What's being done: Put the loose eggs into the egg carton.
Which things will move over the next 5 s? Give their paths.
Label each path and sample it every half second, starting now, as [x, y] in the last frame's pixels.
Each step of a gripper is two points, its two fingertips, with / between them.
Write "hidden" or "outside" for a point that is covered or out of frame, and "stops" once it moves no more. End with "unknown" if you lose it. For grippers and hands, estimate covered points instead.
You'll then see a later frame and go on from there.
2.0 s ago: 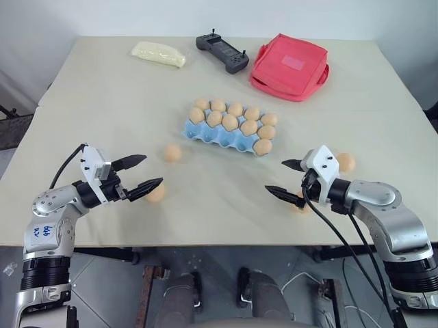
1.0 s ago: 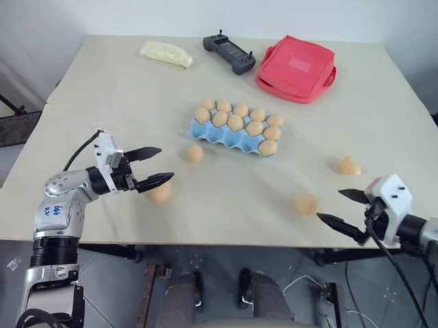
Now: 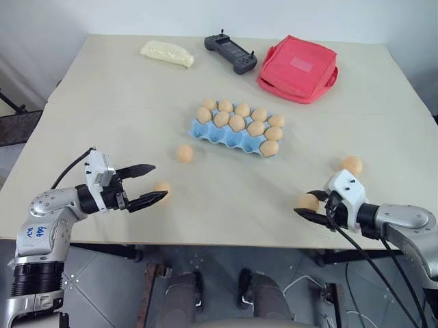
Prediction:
brown egg: [308, 204] [284, 161] [247, 129] [238, 132] [237, 140] [237, 140] [237, 140] [238, 140] [235, 139] stops
brown egg: [352, 166] hidden [342, 159] [336, 157] [340, 158] [338, 158] [337, 157] [339, 157] [335, 151] [268, 116] [237, 122]
brown egg: [162, 192] [156, 194] [152, 195] [149, 197] [151, 196] [151, 195] [150, 196] [152, 195] [149, 197] stops
brown egg: [185, 154] [177, 155] [173, 155] [169, 156] [170, 156] [170, 156] [169, 156] [171, 155] [168, 156] stops
left gripper: [155, 167]/[168, 191] [151, 162]/[166, 186] [152, 156]/[168, 179] [151, 155]/[168, 178] [155, 154]/[171, 179] [162, 161]/[176, 187] [164, 159]/[177, 185] [157, 162]/[172, 187] [157, 161]/[172, 185] [156, 159]/[172, 184] [151, 159]/[169, 183]
right gripper: [306, 193]/[294, 209] [287, 151]/[271, 165] [252, 122]/[237, 133] [242, 120]/[226, 134] [270, 125]/[250, 145] [352, 172]/[328, 191] [377, 157]/[346, 170] [346, 148]/[322, 152] [342, 145]/[322, 149] [274, 107]/[253, 120] [248, 107]/[227, 123]

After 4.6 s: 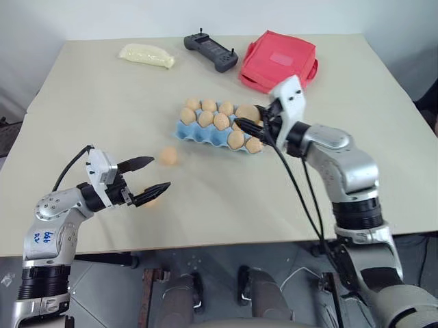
brown egg: [248, 115] [234, 123] [220, 132] [215, 135] [217, 135] [218, 136] [218, 136] [218, 136] [219, 136] stops
brown egg: [149, 197] [147, 198] [145, 198] [145, 199] [147, 198] [149, 197] [149, 197] [151, 191] [158, 177] [181, 131] [202, 121]
left gripper: [154, 158]/[171, 182] [151, 159]/[168, 183] [147, 160]/[165, 184] [135, 155]/[158, 177] [112, 149]/[142, 168] [120, 170]/[150, 185] [129, 187]/[159, 198] [140, 182]/[163, 190] [152, 168]/[170, 175] [175, 122]/[194, 132] [196, 112]/[213, 122]
right gripper: [255, 106]/[234, 120] [246, 107]/[226, 124] [237, 108]/[217, 128] [253, 123]/[236, 149] [277, 142]/[264, 170] [266, 144]/[256, 172] [257, 146]/[250, 174] [260, 146]/[251, 175] [263, 145]/[254, 174] [274, 137]/[261, 165] [281, 141]/[264, 169]

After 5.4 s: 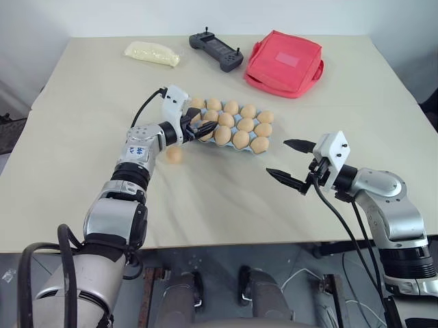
brown egg: [241, 139] [235, 139] stops
brown egg: [222, 135] [218, 135] stops
brown egg: [205, 131] [200, 131] stops
brown egg: [174, 155] [168, 156] [169, 155] [168, 156] [166, 156] [164, 156] [163, 151] [170, 142] [177, 132] [179, 130] [181, 129]
left gripper: [201, 109]/[218, 122] [176, 103]/[196, 120] [122, 150]/[148, 163] [101, 170]/[130, 180] [142, 146]/[167, 157] [163, 147]/[184, 159] [162, 142]/[178, 151] [164, 125]/[183, 134] [166, 108]/[187, 117] [146, 114]/[169, 129] [118, 145]/[141, 163]
right gripper: [283, 141]/[266, 168] [281, 140]/[264, 167] [274, 139]/[259, 167] [271, 139]/[258, 167] [266, 138]/[254, 167] [269, 140]/[255, 168] [272, 139]/[257, 167] [273, 139]/[258, 167] [274, 139]/[258, 167] [276, 140]/[260, 168] [277, 141]/[263, 170]

